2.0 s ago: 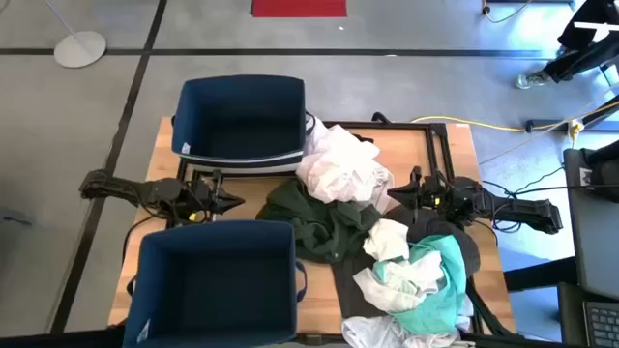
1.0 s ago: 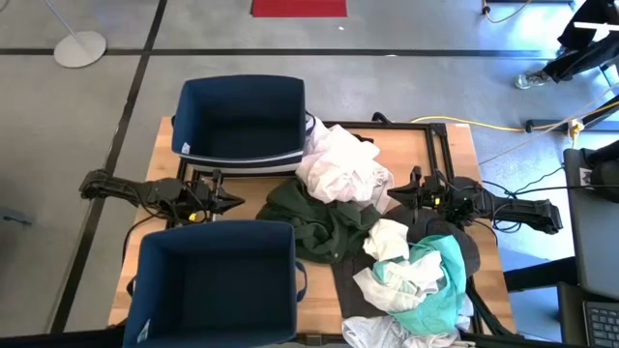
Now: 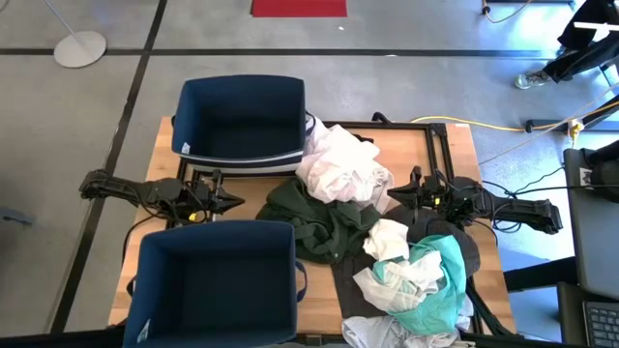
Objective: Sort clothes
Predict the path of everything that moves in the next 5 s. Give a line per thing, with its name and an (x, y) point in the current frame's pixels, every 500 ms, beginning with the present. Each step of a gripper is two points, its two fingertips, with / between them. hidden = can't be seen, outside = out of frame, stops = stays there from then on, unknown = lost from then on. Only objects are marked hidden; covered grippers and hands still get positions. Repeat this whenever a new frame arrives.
robot's left gripper: (243, 202)/(243, 202) (243, 202)/(243, 202) (243, 202)/(243, 202) (243, 201)/(243, 201) (236, 192)/(236, 192) (235, 183)/(235, 183) (239, 186)/(239, 186) (235, 182)/(235, 182) stops
robot's right gripper: (386, 193)/(386, 191) (386, 193)/(386, 192) (386, 193)/(386, 192) (387, 193)/(387, 191) (391, 179)/(392, 178) (391, 173)/(391, 171) (370, 170)/(371, 168) (349, 168)/(353, 152) (343, 174)/(349, 147) (339, 182)/(343, 157) (334, 180)/(338, 157)

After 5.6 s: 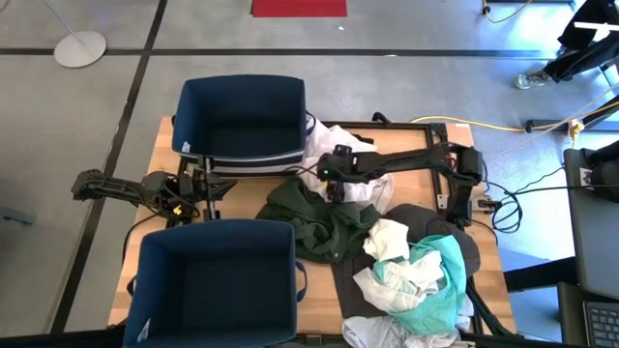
pale pink shirt: (343, 164) (342, 162) (347, 160) (350, 148) (352, 130) (354, 112) (340, 85) (308, 92) (291, 116) (288, 123) (289, 127)
robot's right gripper: (329, 183)/(333, 163) (334, 172)/(335, 171) (340, 154)/(341, 152) (351, 131)/(353, 129) (355, 103)/(357, 101) (361, 61)/(364, 59) (344, 39)/(348, 37) (281, 37)/(284, 34) (268, 96)/(270, 94) (273, 107)/(279, 94) (298, 119)/(307, 98)

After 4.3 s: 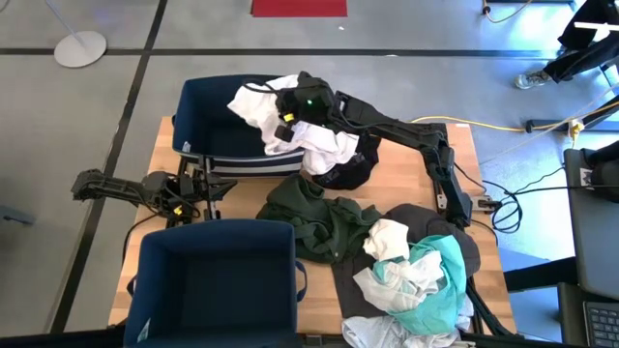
pale pink shirt: (293, 123) (285, 125) (293, 130) (294, 130) (294, 130) (294, 130) (294, 130) (294, 129) (289, 123) (288, 112) (267, 111)
robot's right gripper: (273, 103)/(275, 98) (279, 115)/(287, 95) (330, 138)/(339, 117) (346, 158)/(353, 139) (341, 181)/(347, 164) (333, 172)/(338, 154) (320, 167)/(327, 149) (318, 149)/(325, 138) (325, 122)/(325, 121) (299, 83)/(299, 83) (255, 89)/(255, 88)

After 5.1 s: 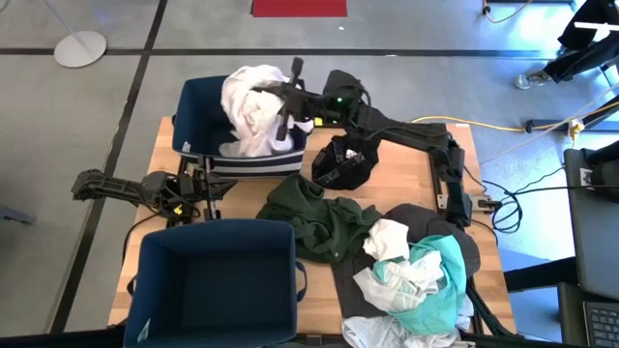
pale pink shirt: (261, 111) (259, 123) (263, 126) stops
robot's right gripper: (251, 88)/(251, 87) (253, 106)/(254, 101) (277, 114)/(287, 98) (288, 118)/(301, 104) (311, 146)/(321, 131) (343, 183)/(350, 164) (368, 250)/(373, 229) (384, 274)/(392, 255) (396, 300)/(402, 280) (401, 297)/(407, 278) (398, 288)/(403, 272)

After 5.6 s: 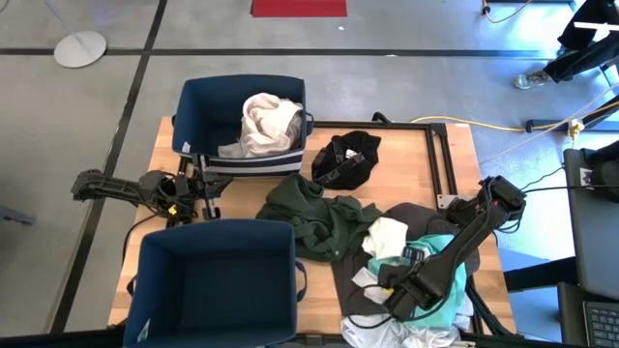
teal and white garment: (416, 281) (387, 255) (358, 228) (329, 201) (287, 211) (254, 252) (247, 260) (246, 273) (246, 286) stops
small white cloth: (385, 238) (379, 238) (373, 239) (368, 240) stops
robot's right gripper: (399, 283)/(399, 280) (383, 263)/(383, 261) (365, 227)/(366, 226) (334, 198)/(335, 196) (310, 203)/(310, 200) (263, 249)/(263, 246) (249, 250)/(249, 242) (257, 262)/(256, 238) (309, 238)/(313, 215) (347, 237)/(354, 218) (373, 240)/(380, 223)

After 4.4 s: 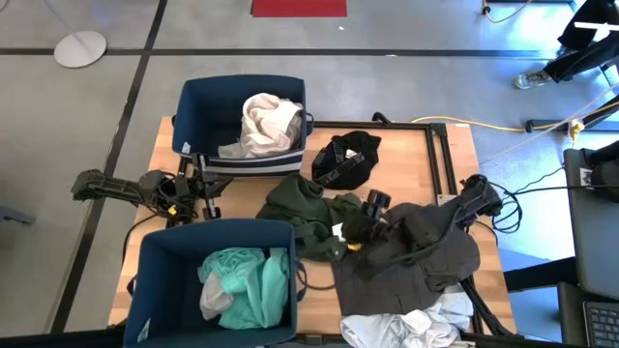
small white cloth: (364, 238) (364, 238) (363, 237) (360, 236) (354, 235) (348, 231) (342, 214) (323, 190) (303, 164) (283, 134) (267, 110)
robot's right gripper: (344, 234)/(351, 214) (366, 242)/(373, 225) (377, 241)/(384, 226) (369, 231)/(375, 217) (364, 231)/(365, 227) (367, 224)/(367, 224) (357, 203)/(358, 202) (343, 182)/(343, 181) (316, 140)/(317, 139) (291, 96)/(292, 94) (280, 97)/(284, 92)

